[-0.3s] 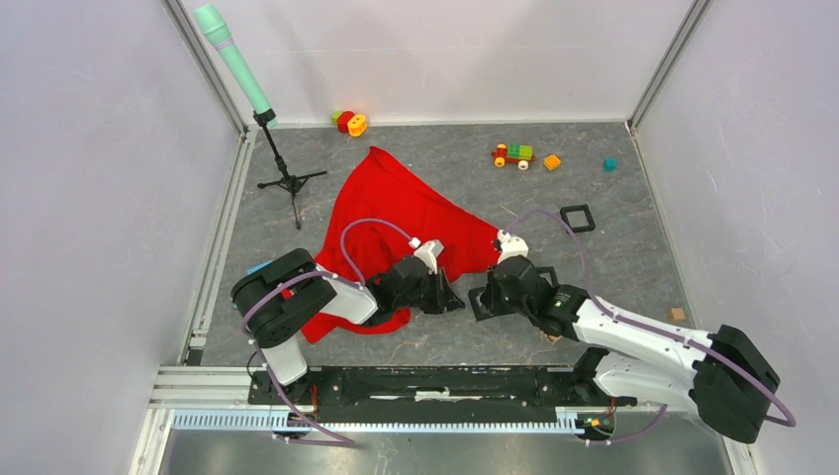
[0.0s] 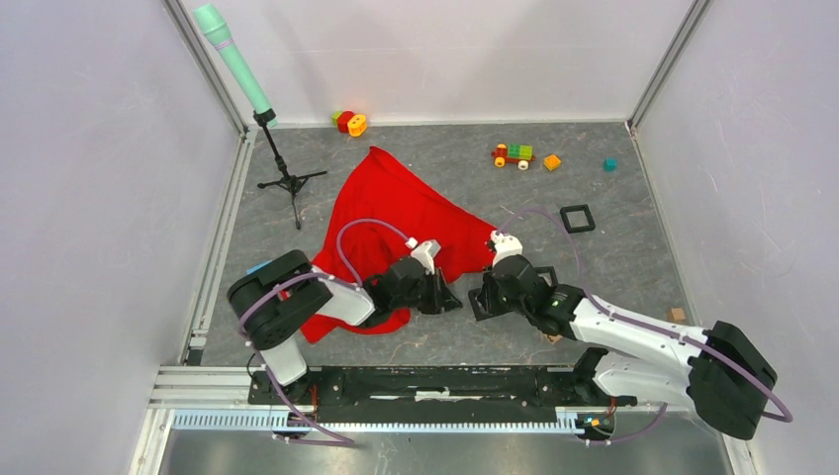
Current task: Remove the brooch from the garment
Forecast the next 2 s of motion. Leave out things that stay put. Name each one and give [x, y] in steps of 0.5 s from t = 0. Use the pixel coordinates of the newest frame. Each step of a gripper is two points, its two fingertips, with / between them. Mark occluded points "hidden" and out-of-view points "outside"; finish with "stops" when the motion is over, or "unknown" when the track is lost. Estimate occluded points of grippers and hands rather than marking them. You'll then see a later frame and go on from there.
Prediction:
robot's left gripper: [460, 302]/[460, 302] [364, 235]/[395, 233] [296, 240]/[332, 235] [297, 237]/[331, 235] [300, 223]/[333, 222]
robot's right gripper: [480, 296]/[482, 295] [532, 243]/[569, 242] [572, 237]/[610, 242] [569, 230]/[605, 233] [569, 230]/[608, 233]

